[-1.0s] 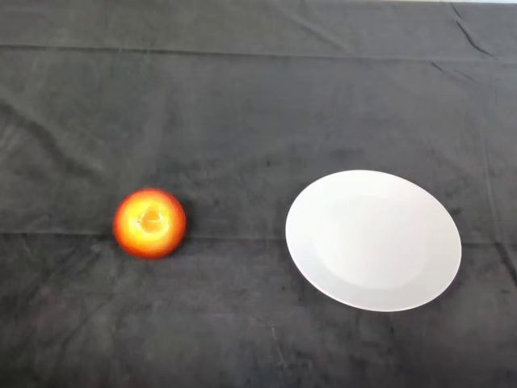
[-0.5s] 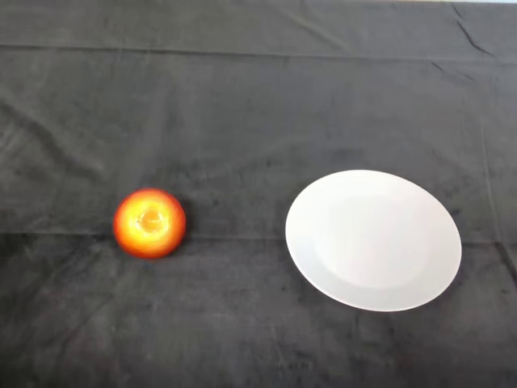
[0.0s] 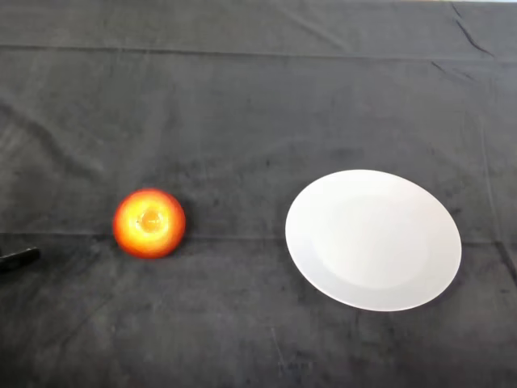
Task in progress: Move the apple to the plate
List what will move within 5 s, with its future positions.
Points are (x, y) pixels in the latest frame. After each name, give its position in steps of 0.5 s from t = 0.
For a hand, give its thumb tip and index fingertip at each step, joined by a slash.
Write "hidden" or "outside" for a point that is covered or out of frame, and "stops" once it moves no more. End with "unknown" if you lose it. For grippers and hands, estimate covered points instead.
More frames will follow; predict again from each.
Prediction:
red and yellow apple: (149, 223) (149, 223) (149, 223) (149, 223) (149, 223) (161, 226) (190, 209) (242, 161) (301, 196) (340, 212) (344, 234)
black robot hand: (39, 252)/(0, 158) (76, 266)/(0, 154) (132, 269)/(58, 146) (156, 280)/(98, 144) (171, 288)/(124, 145) (188, 262)/(187, 183) (216, 248)/(220, 170) (263, 208)/(276, 123) (311, 244)/(345, 164) (341, 263)/(394, 190) (338, 285)/(399, 217)

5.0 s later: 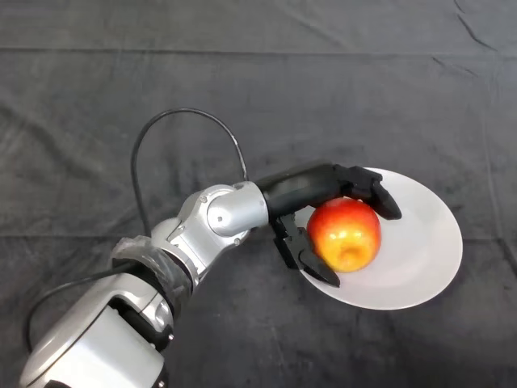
red and yellow apple: (344, 234) (368, 257) (364, 241) (352, 238) (351, 243) (349, 247) stops
black robot hand: (338, 285)/(399, 217) (330, 288)/(398, 167) (269, 268)/(330, 127) (231, 223)/(258, 68) (183, 212)/(170, 45) (111, 207)/(44, 49) (54, 209)/(0, 69) outside outside outside outside

